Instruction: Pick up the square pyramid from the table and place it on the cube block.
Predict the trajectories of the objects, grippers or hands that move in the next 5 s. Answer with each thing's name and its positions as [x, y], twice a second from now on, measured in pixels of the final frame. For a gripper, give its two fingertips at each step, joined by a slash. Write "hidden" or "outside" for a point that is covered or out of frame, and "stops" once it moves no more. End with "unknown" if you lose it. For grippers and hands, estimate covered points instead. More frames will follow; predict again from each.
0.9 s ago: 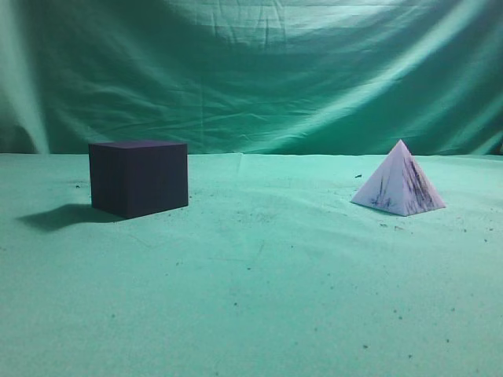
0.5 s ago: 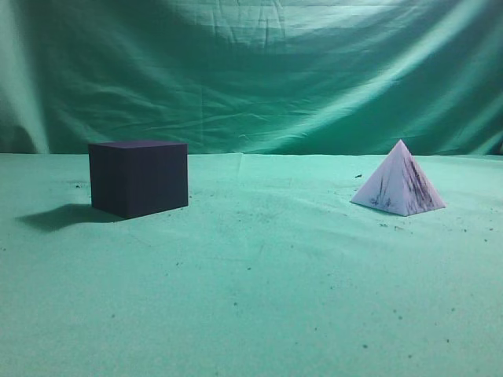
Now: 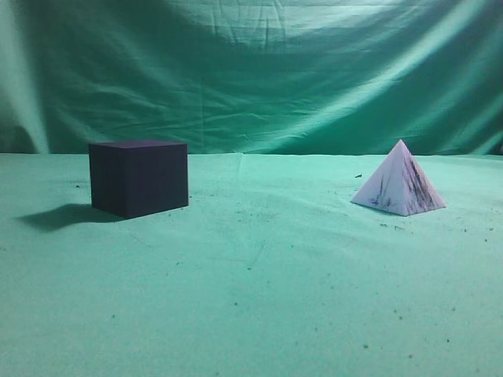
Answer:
white marbled square pyramid: [399, 185] [399, 185] [399, 185] [399, 185] [399, 185] [393, 185] [390, 164] [311, 53] [190, 55] [146, 94] [138, 113]
black robot gripper: outside outside outside [410, 78]/[450, 82] [375, 157]/[445, 149] [364, 192]/[428, 180] [363, 187]/[417, 173] [283, 71]/[338, 59] [162, 73]/[220, 65] [115, 112]/[180, 105] [104, 128]/[179, 123]

